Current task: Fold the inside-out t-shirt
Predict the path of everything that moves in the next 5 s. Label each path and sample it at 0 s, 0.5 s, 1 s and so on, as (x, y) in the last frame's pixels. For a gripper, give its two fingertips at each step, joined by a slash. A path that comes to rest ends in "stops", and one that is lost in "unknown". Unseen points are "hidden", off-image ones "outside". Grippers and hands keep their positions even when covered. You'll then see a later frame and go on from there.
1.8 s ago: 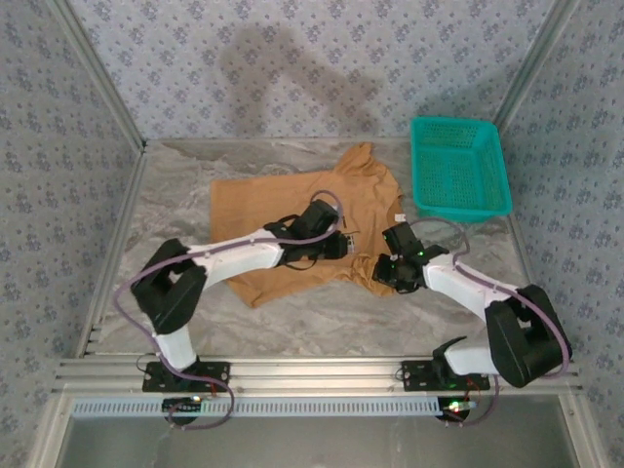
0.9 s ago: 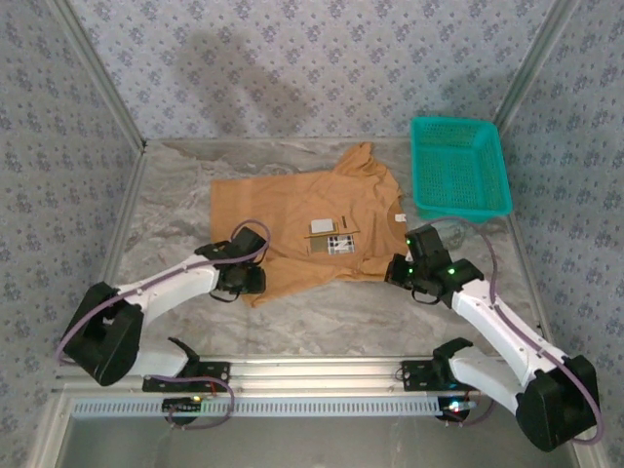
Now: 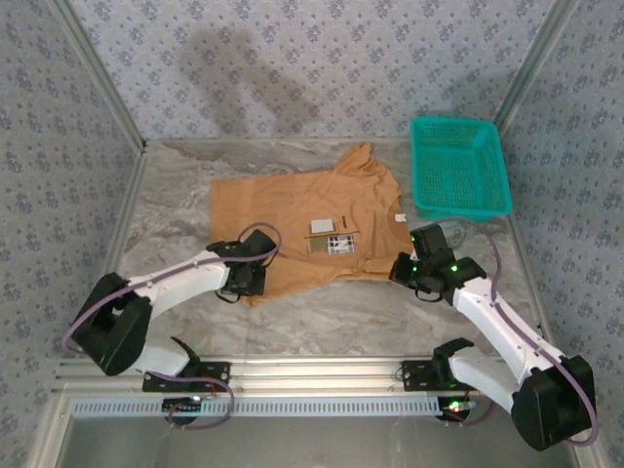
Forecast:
orange t-shirt: (308, 226) (313, 208) (312, 233) (311, 205) (310, 167) (312, 148) (308, 187) (307, 212) (308, 215) (310, 218) (307, 237)
robot's left gripper: (247, 286)/(247, 286) (202, 223)/(202, 223) (206, 276)/(206, 276) (211, 243)/(211, 243) (167, 93)/(167, 93) (93, 69)/(93, 69) (123, 86)/(123, 86) (158, 70)/(158, 70) (135, 79)/(135, 79) (194, 267)/(194, 267) (198, 280)/(198, 280)
robot's right gripper: (395, 272)/(395, 273) (403, 230)/(404, 231) (393, 292)/(394, 292) (397, 247)/(397, 247) (433, 100)/(434, 100) (499, 85)/(500, 85) (479, 94)/(480, 94) (431, 69)/(431, 70) (442, 74)/(443, 75) (392, 274)/(392, 274) (390, 288)/(391, 288)

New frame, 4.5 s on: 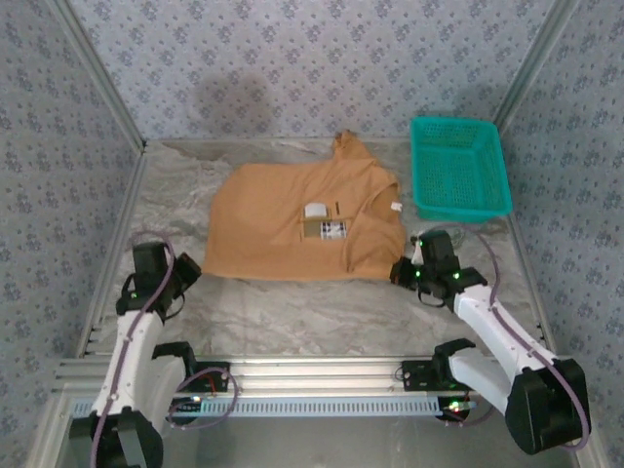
orange t-shirt: (310, 218) (307, 237) (306, 245) (306, 245) (305, 245) (304, 238) (302, 227) (300, 218) stops
robot's left gripper: (194, 266)/(194, 266) (197, 280)/(197, 280) (194, 288)/(199, 281) (200, 241)/(207, 234) (230, 208)/(235, 205) (237, 177)/(240, 175) (221, 163)/(224, 161) (200, 226)/(211, 221) (205, 233)/(216, 229) (202, 234)/(213, 231) (208, 235)/(208, 235)
robot's right gripper: (392, 272)/(392, 272) (390, 288)/(391, 288) (390, 294)/(400, 300) (375, 250)/(390, 256) (343, 205)/(354, 210) (349, 178)/(358, 184) (353, 161)/(361, 166) (338, 232)/(354, 232) (348, 261)/(365, 257) stops

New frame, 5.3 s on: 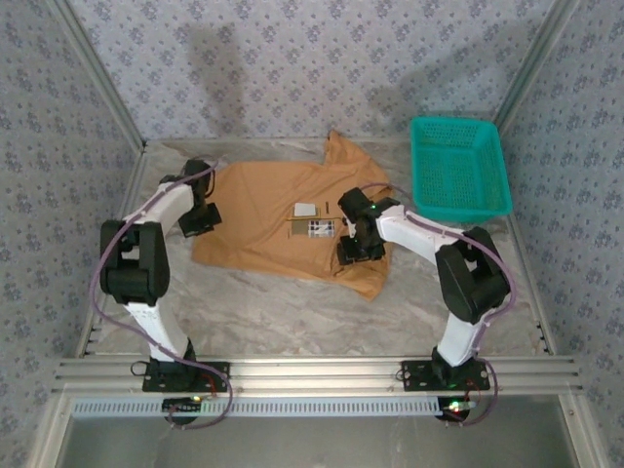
orange t-shirt: (299, 218) (299, 218) (299, 218) (299, 218) (299, 218) (300, 220) (304, 238) (302, 243) (300, 244) (298, 242) (296, 229)
robot's left gripper: (205, 231)/(205, 231) (200, 239)/(210, 235) (204, 238)/(210, 236) (202, 239)/(211, 236) (207, 237)/(207, 237) (197, 239)/(197, 239) (196, 275)/(196, 275) (184, 279)/(184, 279) (176, 279)/(180, 276) (225, 237)/(227, 235) (217, 193)/(219, 191)
robot's right gripper: (346, 261)/(363, 259) (350, 267)/(350, 267) (350, 268)/(351, 267) (349, 269)/(349, 269) (348, 269)/(349, 269) (342, 268)/(343, 268) (344, 321)/(350, 318) (350, 327)/(359, 324) (366, 291)/(380, 293) (358, 263)/(371, 266) (356, 213)/(367, 216)

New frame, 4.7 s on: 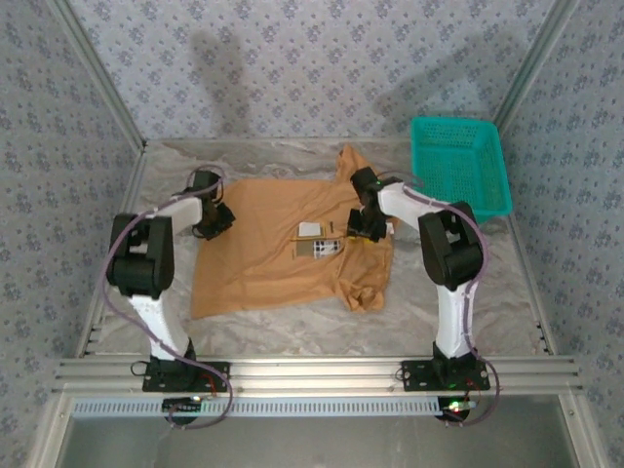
orange t-shirt: (297, 242) (295, 221) (293, 205) (293, 205) (295, 210) (297, 216) (296, 216) (300, 213) stops
robot's left gripper: (223, 228)/(225, 227) (216, 183)/(218, 182) (209, 193)/(212, 191) (224, 221)/(227, 218) (216, 221)/(218, 219) (216, 222)/(218, 220) (218, 226)/(220, 225) (214, 231)/(217, 229) stops
robot's right gripper: (354, 237)/(366, 240) (361, 209)/(373, 212) (351, 253)/(367, 252) (355, 271)/(363, 271) (366, 298)/(367, 298) (366, 306)/(377, 307) (350, 253)/(357, 255) (372, 219)/(382, 221) (387, 262)/(399, 264) (392, 268)/(392, 268) (393, 292)/(394, 292)

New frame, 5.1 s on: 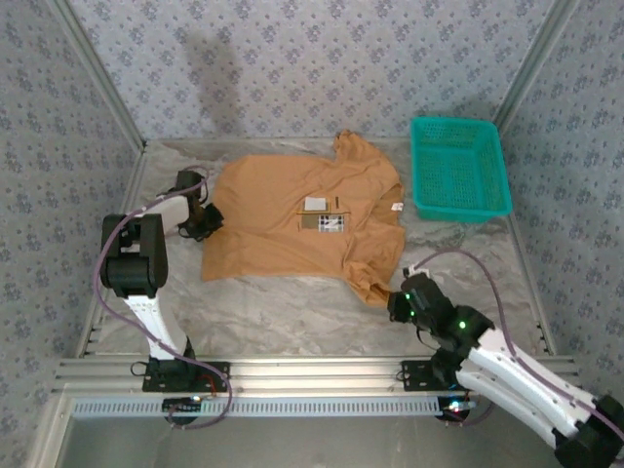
robot's left gripper: (216, 230)/(217, 229) (216, 230)/(218, 229) (217, 230)/(218, 229) (217, 230)/(218, 229) (216, 231)/(218, 229) (208, 234)/(210, 233) (218, 231)/(222, 228) (202, 253)/(205, 251) (189, 251)/(192, 247) (182, 278)/(190, 271) (187, 280)/(187, 280)
robot's right gripper: (391, 299)/(394, 299) (387, 295)/(397, 296) (364, 288)/(377, 286) (368, 292)/(374, 291) (368, 293)/(369, 292) (371, 322)/(372, 321) (365, 255)/(384, 258) (360, 209)/(373, 213) (360, 192)/(375, 196) (354, 218)/(373, 220) (378, 278)/(396, 281)

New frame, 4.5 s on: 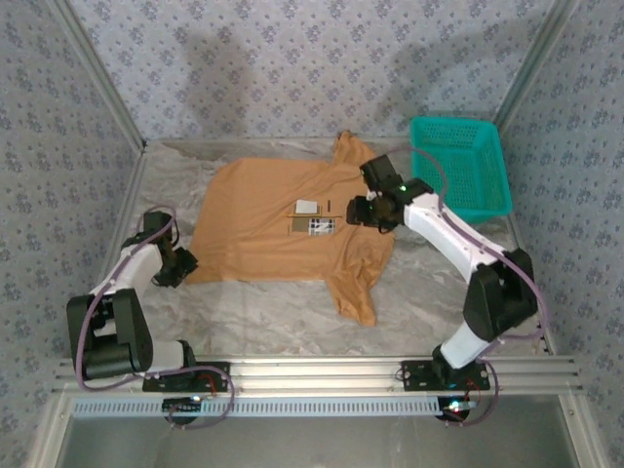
orange t-shirt: (297, 221) (297, 222) (297, 223) (298, 220) (299, 210) (294, 197) (278, 186) (280, 230) (294, 251) stops
robot's left gripper: (182, 277)/(190, 270) (187, 280)/(187, 280) (190, 277)/(190, 277) (188, 274)/(188, 274) (181, 254)/(181, 254) (160, 197)/(160, 197) (54, 106)/(54, 106) (118, 103)/(118, 103) (192, 176)/(195, 174) (192, 192)/(202, 186) (220, 227)/(228, 221)
robot's right gripper: (354, 217)/(372, 219) (378, 277)/(396, 279) (366, 317)/(381, 319) (371, 317)/(372, 317) (377, 282)/(378, 282) (398, 193)/(399, 193) (505, 122)/(505, 122) (462, 78)/(464, 78) (369, 129)/(373, 129) (352, 182)/(368, 187) (345, 197)/(353, 200)

